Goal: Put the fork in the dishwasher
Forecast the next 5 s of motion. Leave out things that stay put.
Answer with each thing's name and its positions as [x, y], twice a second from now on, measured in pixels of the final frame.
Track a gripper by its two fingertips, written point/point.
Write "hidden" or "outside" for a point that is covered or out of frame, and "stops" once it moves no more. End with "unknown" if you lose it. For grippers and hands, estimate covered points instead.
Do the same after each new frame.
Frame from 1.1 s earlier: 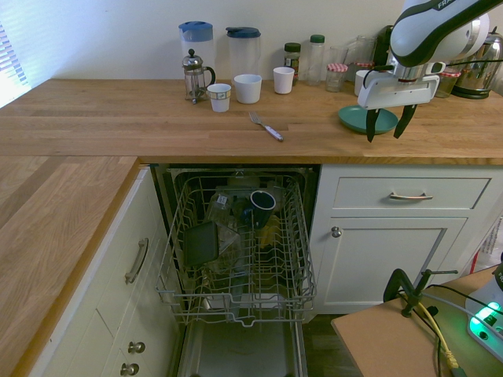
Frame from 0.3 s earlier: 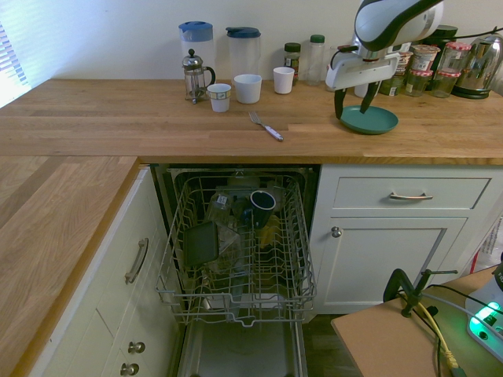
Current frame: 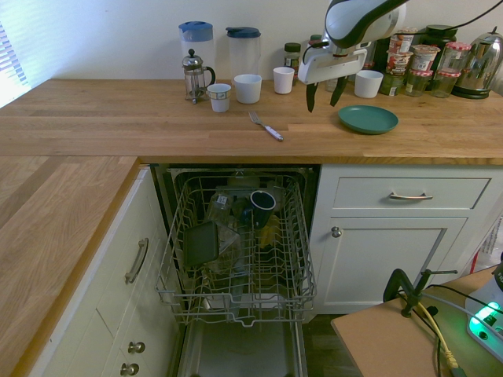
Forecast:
fork with white handle: [266, 127] [266, 127] [266, 127] [266, 127] [266, 127] [267, 127] [271, 123] [281, 109] [289, 107] [294, 134] [288, 171]
robot gripper: [310, 112]/[332, 106] [275, 114]/[297, 109] [259, 126]/[281, 120] [253, 132]/[275, 125] [257, 132]/[276, 127] [263, 131]/[273, 128] [269, 126]/[273, 123] [280, 111]/[285, 109] [287, 110]/[293, 109] [292, 136]/[298, 135] [286, 171]/[291, 170]

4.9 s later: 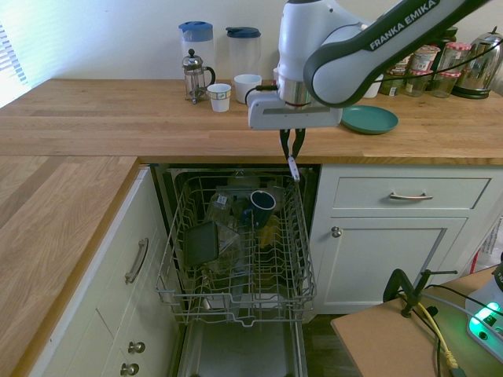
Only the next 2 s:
fork with white handle: [291, 159] [281, 201] [272, 243] [269, 252] [268, 256]
robot gripper: [288, 160]/[294, 159] [278, 201]/[284, 200] [268, 241]/[274, 241] [266, 250]/[272, 250] [265, 254]/[272, 254]

